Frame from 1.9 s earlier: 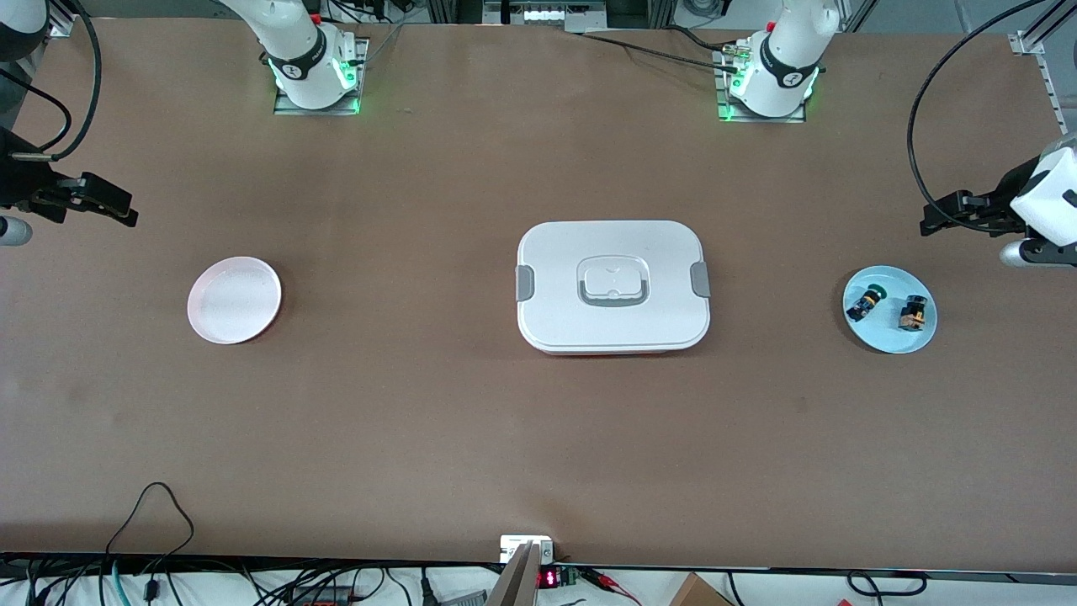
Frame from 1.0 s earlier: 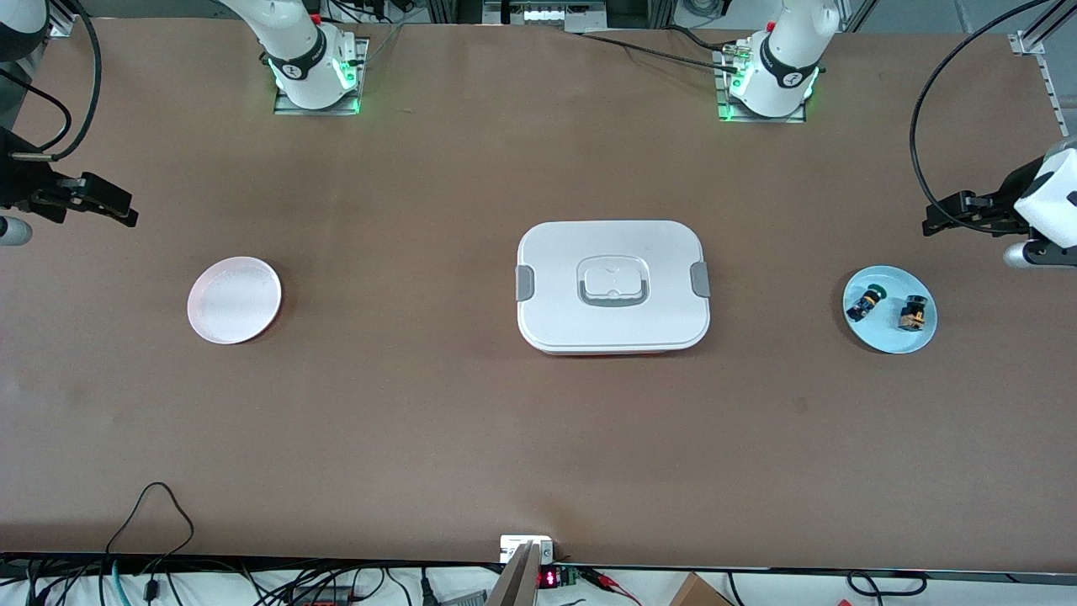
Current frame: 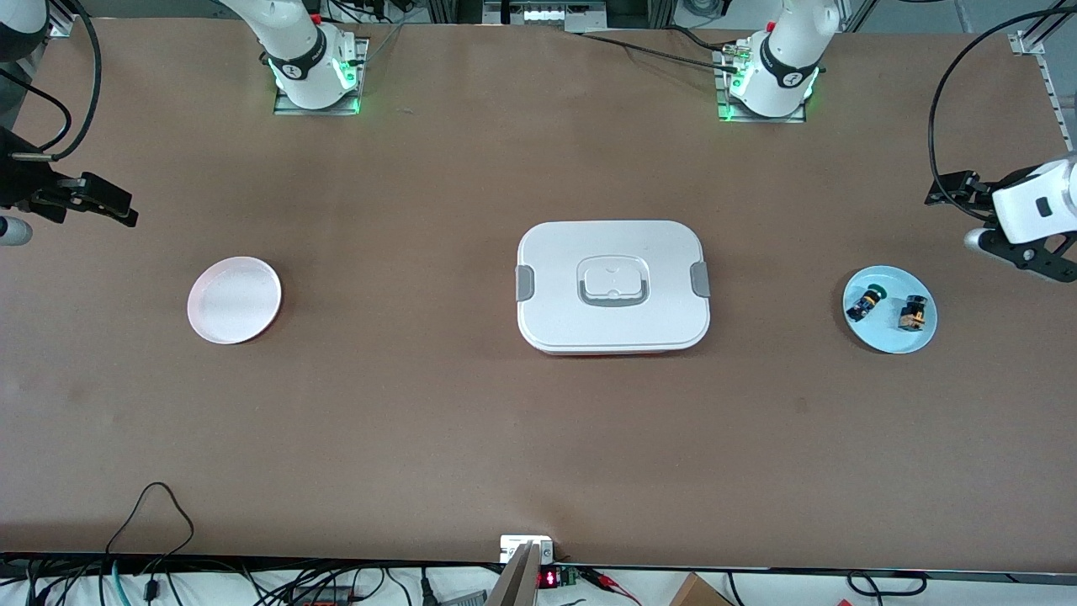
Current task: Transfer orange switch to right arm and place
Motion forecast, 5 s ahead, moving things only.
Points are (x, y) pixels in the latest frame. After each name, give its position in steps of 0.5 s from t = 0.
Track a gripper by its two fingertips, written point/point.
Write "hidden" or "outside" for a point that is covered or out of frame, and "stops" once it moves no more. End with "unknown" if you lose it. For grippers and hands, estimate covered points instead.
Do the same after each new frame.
orange and black switch: (912, 313) (912, 313) (912, 313) (912, 313) (912, 313) (912, 313) (912, 313) (912, 313) (910, 314) (902, 311) (874, 303)
robot's left gripper: (929, 200)/(983, 222) (931, 214)/(964, 255) (940, 245)/(945, 294) (925, 268)/(914, 310) (924, 279)/(910, 319) (927, 289)/(914, 329) (920, 296)/(908, 335) (920, 296)/(909, 335) (915, 303)/(906, 332) (911, 304)/(902, 333) (885, 288)/(878, 318)

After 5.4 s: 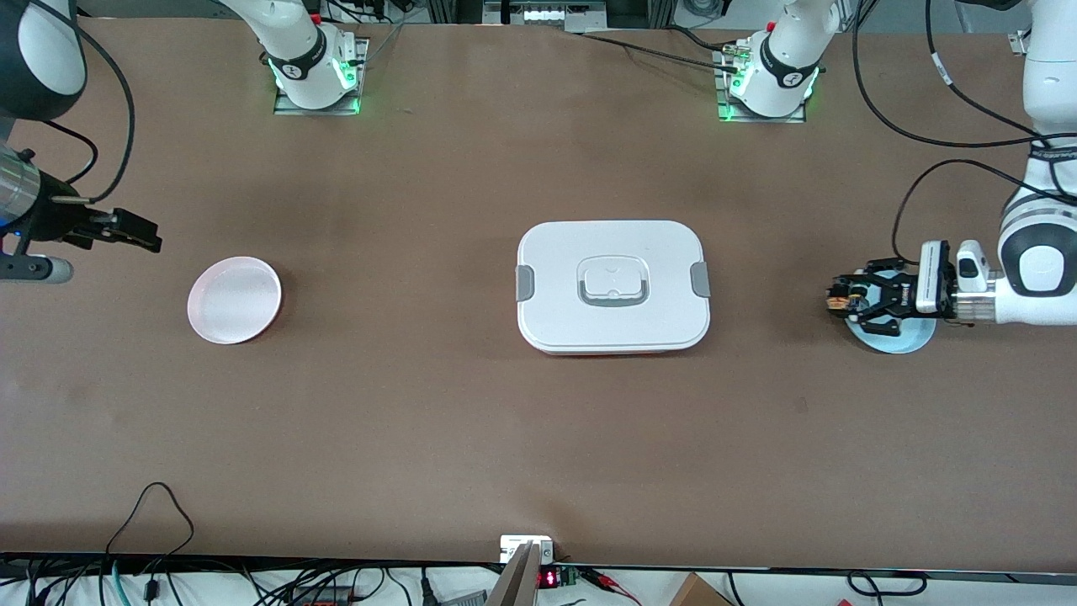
orange and black switch: (838, 296) (758, 284) (654, 274) (519, 271) (434, 256) (398, 244) stops
robot's left gripper: (841, 282)/(837, 314) (766, 263)/(759, 299) (666, 251)/(655, 296) (523, 251)/(518, 305) (413, 221)/(417, 275) (387, 216)/(395, 270) stops
robot's right gripper: (91, 242)/(153, 245) (100, 246)/(162, 249) (154, 243)/(205, 242) (241, 244)/(267, 233) (312, 240)/(303, 232) (341, 253)/(321, 263) (388, 244)/(369, 257) (401, 240)/(385, 253) stops

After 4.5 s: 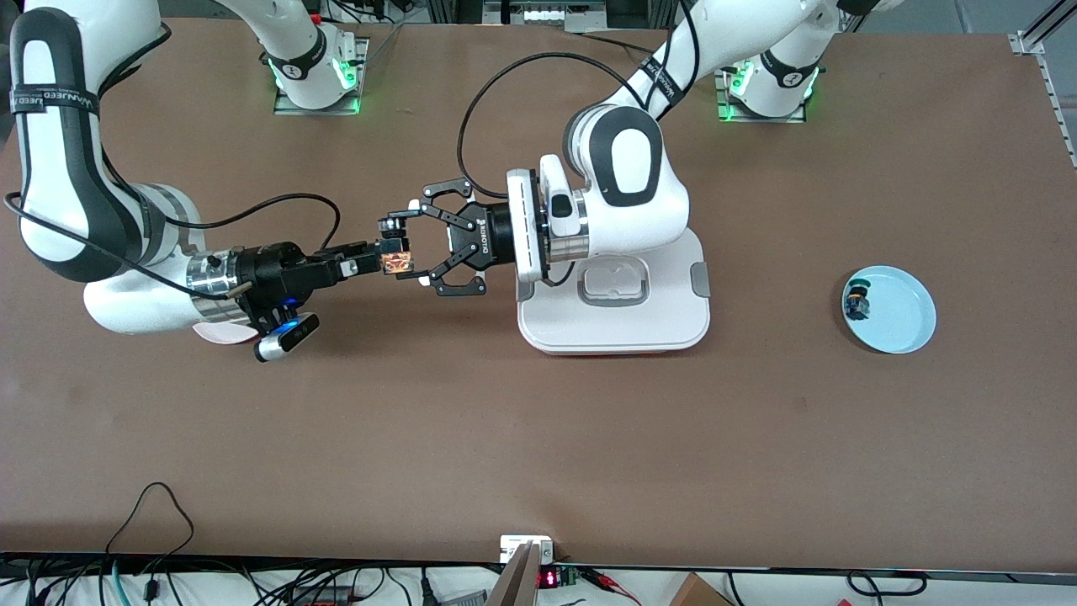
orange and black switch: (395, 246) (395, 246) (395, 246) (395, 246) (396, 247) (394, 247) (387, 246) (369, 245) (339, 245) (280, 253) (227, 268)
robot's left gripper: (388, 220)/(396, 274) (388, 220)/(396, 274) (388, 220)/(396, 274) (388, 221)/(396, 274) (389, 221)/(396, 275) (422, 235)/(433, 310) (647, 293)/(644, 369) (817, 274)/(805, 337) (866, 296)/(859, 352) (971, 316)/(982, 372) (1043, 302)/outside
robot's right gripper: (396, 247)/(379, 260) (399, 245)/(384, 256) (403, 245)/(389, 253) (406, 246)/(400, 249) (407, 248)/(400, 249) (408, 250)/(400, 251) (408, 248)/(400, 249) (381, 250)/(376, 249) (346, 247)/(348, 242) (286, 250)/(297, 242) (217, 275)/(229, 263)

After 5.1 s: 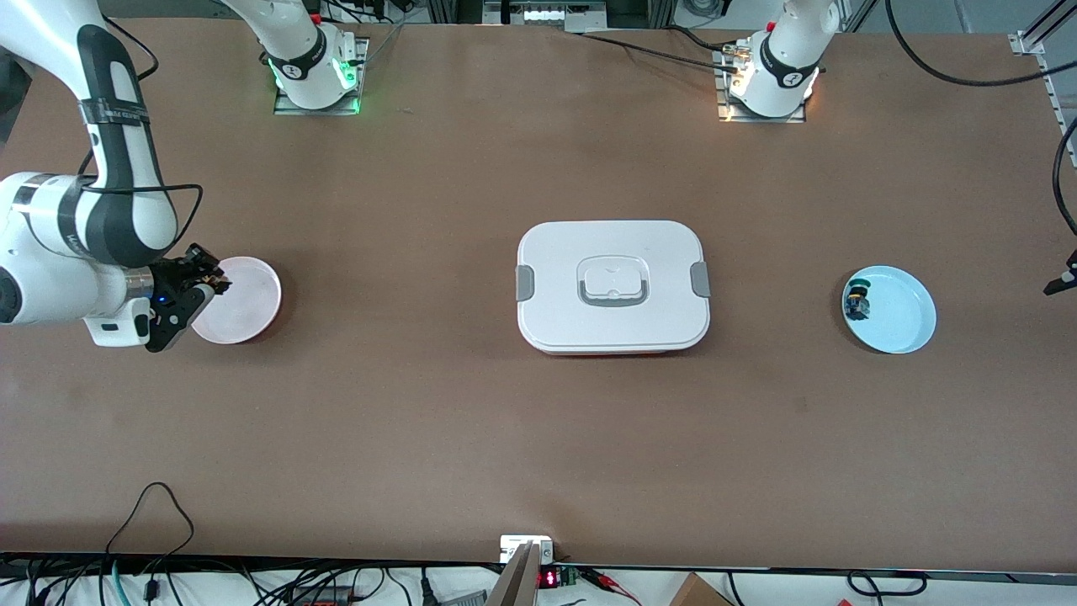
orange and black switch: (212, 274) (211, 291) (223, 294) (236, 293) stops
robot's left gripper: (1048, 293)/outside (1016, 228)/outside (974, 210)/(1041, 194) (902, 240)/(957, 227) (901, 238)/(957, 225) (899, 237)/(956, 224) (900, 235)/(958, 223) (920, 221)/(981, 209) (919, 221)/(980, 209) (916, 213)/(979, 202) (918, 206)/(981, 195)
robot's right gripper: (207, 282)/(218, 269) (202, 304)/(210, 288) (215, 306)/(221, 290) (231, 300)/(236, 285) (233, 301)/(239, 286) (235, 301)/(241, 285) (215, 318)/(231, 278) (191, 317)/(225, 279) (193, 310)/(238, 282) (215, 285)/(263, 277) (174, 272)/(229, 266)

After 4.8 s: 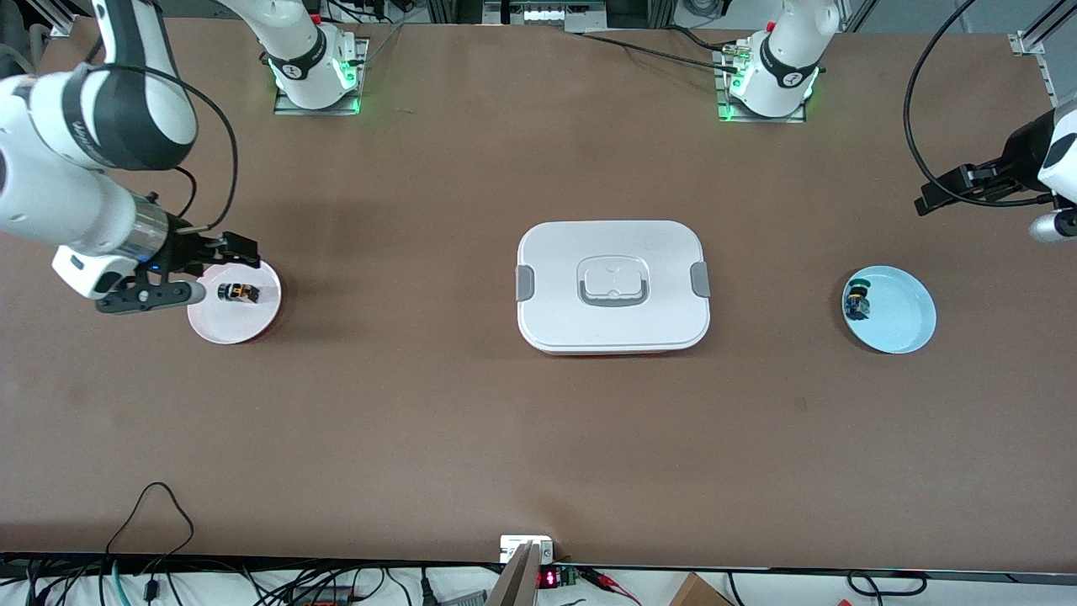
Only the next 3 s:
robot's left gripper: (919, 209)/(982, 197) (912, 205)/(976, 194) (905, 203)/(967, 193) (894, 199)/(956, 190) (905, 206)/(962, 195) stops
robot's right gripper: (201, 271)/(253, 263) (114, 262)/(169, 264) (47, 225)/(110, 233) (47, 220)/(111, 228) (50, 227)/(114, 234) (58, 216)/(121, 221) (48, 206)/(113, 211)

